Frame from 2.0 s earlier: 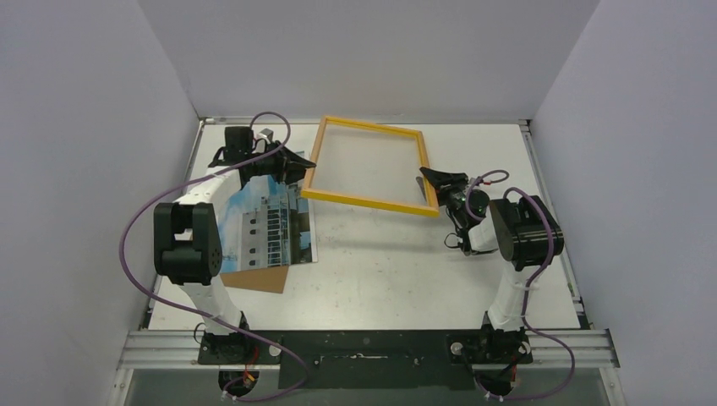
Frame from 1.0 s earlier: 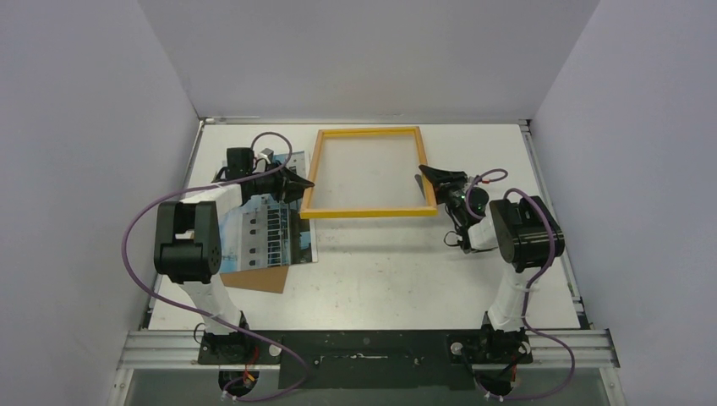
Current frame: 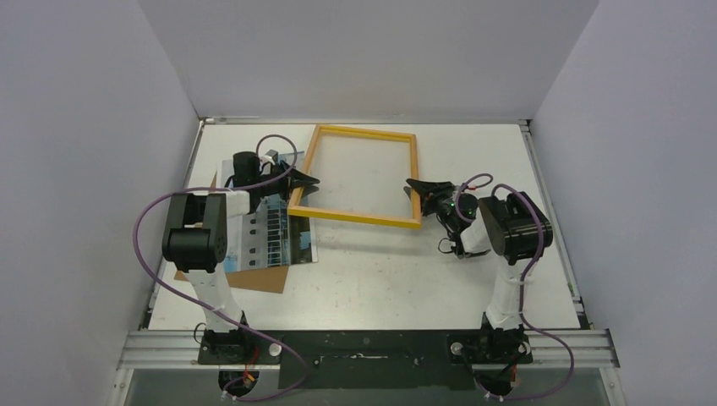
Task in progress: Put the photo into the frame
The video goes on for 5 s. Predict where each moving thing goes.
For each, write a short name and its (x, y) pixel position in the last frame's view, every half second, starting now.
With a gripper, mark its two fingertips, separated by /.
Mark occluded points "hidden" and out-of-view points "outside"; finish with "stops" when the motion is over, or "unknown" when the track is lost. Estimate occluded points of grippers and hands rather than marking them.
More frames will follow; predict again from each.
yellow wooden picture frame: (358, 174) (351, 168) (343, 164) (347, 163) (360, 165) (371, 166) (379, 167) (386, 167) (386, 167) (380, 166) (372, 163)
robot's left gripper: (319, 186)/(319, 182) (313, 172)/(314, 168) (308, 163)/(310, 160) (318, 161)/(322, 160) (338, 165)/(342, 165) (355, 169)/(360, 169) (369, 176)/(383, 178) (378, 181)/(396, 183) (389, 186)/(400, 184) (377, 179)/(390, 179) (361, 173)/(378, 172)
robot's right gripper: (406, 181)/(405, 186) (405, 189)/(402, 202) (408, 195)/(414, 211) (400, 201)/(416, 212) (395, 207)/(409, 217) (388, 205)/(391, 207) (387, 204)/(389, 207) (386, 204)/(389, 207) stops

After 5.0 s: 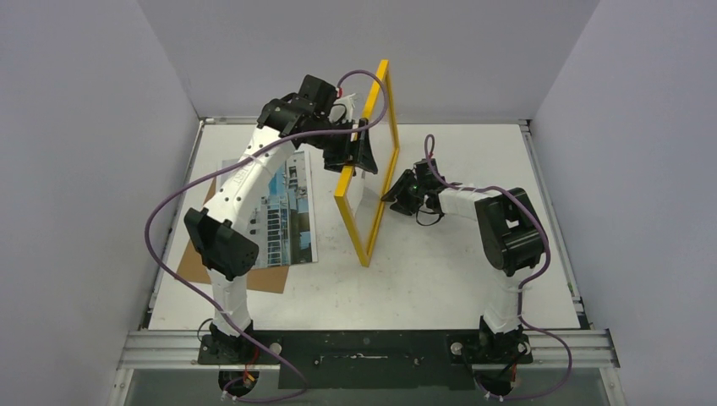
yellow wooden picture frame: (371, 163) (370, 163) (368, 163) (361, 165) (360, 178) (370, 184) (379, 189) (386, 193) stops
robot's left gripper: (360, 173)/(377, 171) (357, 170)/(379, 165) (356, 168)/(375, 164) (341, 170)/(356, 166) (330, 200)/(341, 193) (336, 199)/(347, 192) (348, 217)/(359, 210) (342, 213)/(361, 205) (330, 213)/(351, 206) (308, 201)/(332, 195) (242, 172)/(269, 160)
robot's right gripper: (383, 200)/(390, 206) (384, 200)/(390, 206) (384, 200)/(391, 206) (392, 203)/(400, 209) (410, 205)/(419, 211) (427, 211)/(435, 218) (437, 211)/(445, 219) (441, 212)/(450, 219) (441, 213)/(450, 220) (444, 199)/(462, 211) (417, 166)/(440, 175)

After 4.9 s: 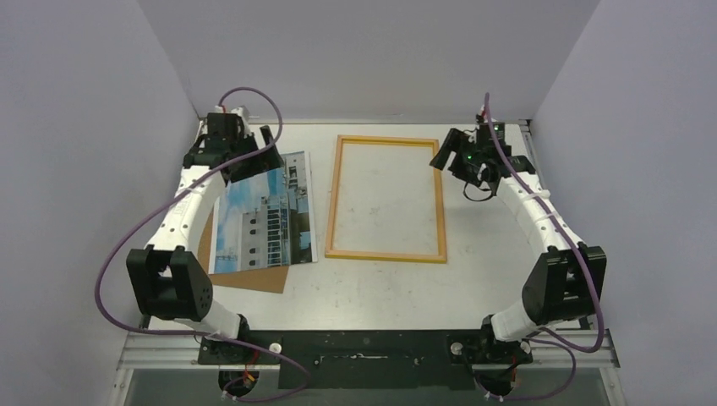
photo of a building: (263, 211) (263, 211) (263, 211) (263, 211) (263, 211) (263, 211) (263, 210) (261, 212) (275, 208) (331, 183) (420, 169)
robot's left gripper: (255, 172)/(282, 163) (196, 200)/(215, 181) (215, 196)/(224, 187) (224, 201)/(228, 196) (229, 209)/(232, 205) (229, 210)/(231, 206) (228, 210)/(231, 206) (229, 209)/(232, 206) (230, 207)/(236, 199) (254, 168)/(267, 159) (275, 193)/(289, 185)
robot's right gripper: (432, 163)/(454, 173) (342, 181)/(363, 183) (313, 192)/(327, 194) (305, 195)/(316, 197) (303, 197)/(315, 200) (296, 194)/(306, 201) (295, 194)/(300, 198) (297, 206)/(297, 206) (306, 202)/(306, 202) (354, 167)/(354, 167) (426, 149)/(426, 149)

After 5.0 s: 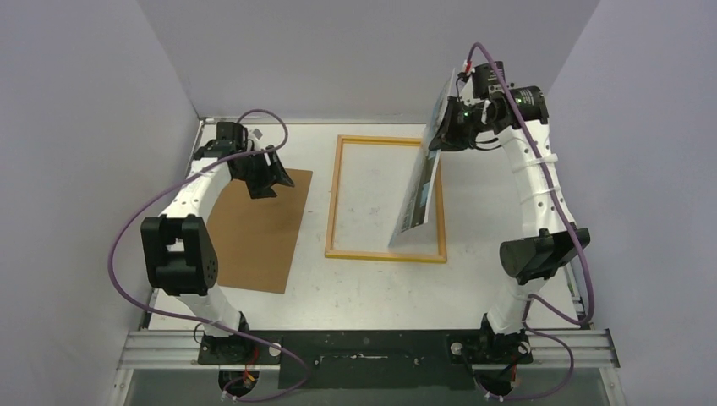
photo of a building: (427, 168) (441, 188) (426, 187) (422, 184) (417, 184) (405, 183) (389, 181) (373, 180) (378, 185) (382, 187) (386, 190)
robot's left gripper: (278, 193)/(292, 185) (349, 160)/(374, 170) (405, 148)/(430, 175) (418, 164)/(438, 185) (427, 174)/(427, 174) (419, 168)/(419, 168) (361, 134)/(361, 134) (334, 149)/(334, 149) (327, 191)/(327, 191) (326, 191)/(326, 191) (344, 197)/(344, 197)
robot's right gripper: (429, 148)/(429, 148) (453, 157)/(453, 157) (451, 150)/(451, 150) (449, 150)/(449, 150) (446, 152)/(446, 152) (442, 141)/(454, 153) (434, 101)/(450, 121) (437, 101)/(455, 119) (433, 119)/(452, 136) (431, 156)/(452, 171) (434, 168)/(455, 183)

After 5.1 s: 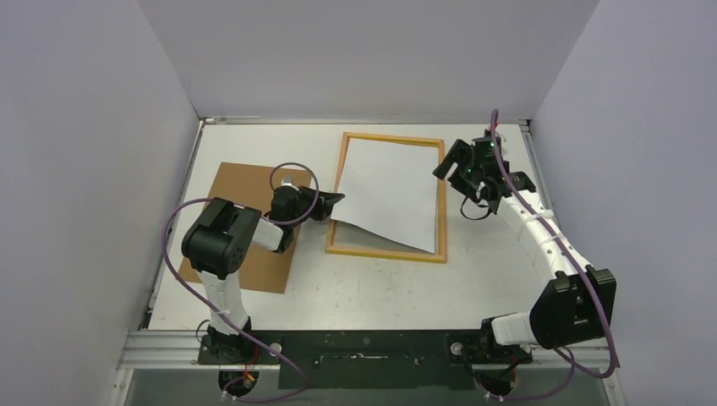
robot's left gripper: (343, 195)/(343, 195) (346, 196)/(346, 196) (345, 197)/(345, 197) (343, 196)/(343, 196) (346, 197)/(346, 197) (346, 198)/(346, 198) (341, 207)/(345, 191) (322, 206)/(338, 187) (286, 194)/(310, 182) (209, 197)/(234, 183) (193, 206)/(217, 192)
robot's right gripper: (436, 172)/(458, 186) (436, 185)/(457, 199) (435, 189)/(456, 202) (434, 188)/(455, 201) (433, 188)/(454, 202) (432, 189)/(453, 202) (432, 189)/(452, 202) (432, 189)/(452, 202) (431, 183)/(452, 195) (389, 183)/(410, 192) (293, 203)/(312, 211)

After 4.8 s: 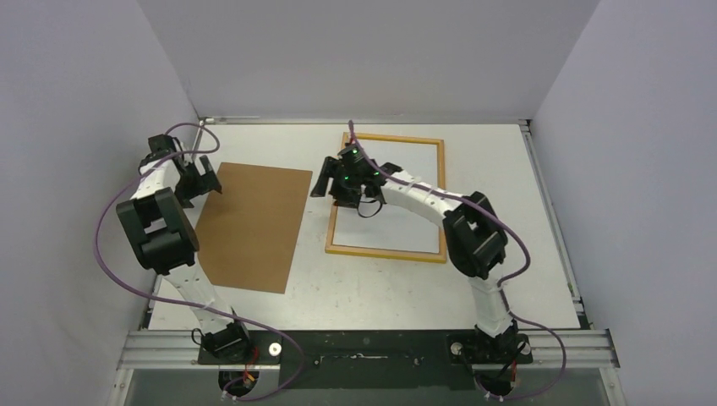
brown backing board: (249, 225) (249, 225) (251, 228) (254, 230) (256, 232) (255, 232) (265, 231) (280, 231) (290, 234) stops
robot's left gripper: (194, 205)/(220, 192) (185, 210)/(210, 195) (197, 211)/(220, 196) (201, 219)/(221, 200) (206, 229)/(224, 208) (205, 232)/(223, 210) (216, 232)/(231, 210) (231, 233)/(246, 211) (240, 233)/(255, 212) (244, 238)/(259, 216) (242, 239)/(258, 218)
robot's right gripper: (313, 194)/(333, 202) (282, 207)/(302, 215) (287, 211)/(307, 218) (293, 217)/(314, 223) (286, 217)/(305, 225) (285, 211)/(303, 220) (293, 209)/(312, 217) (309, 208)/(328, 217) (321, 215)/(340, 222) (332, 212)/(352, 218) (335, 216)/(353, 220)

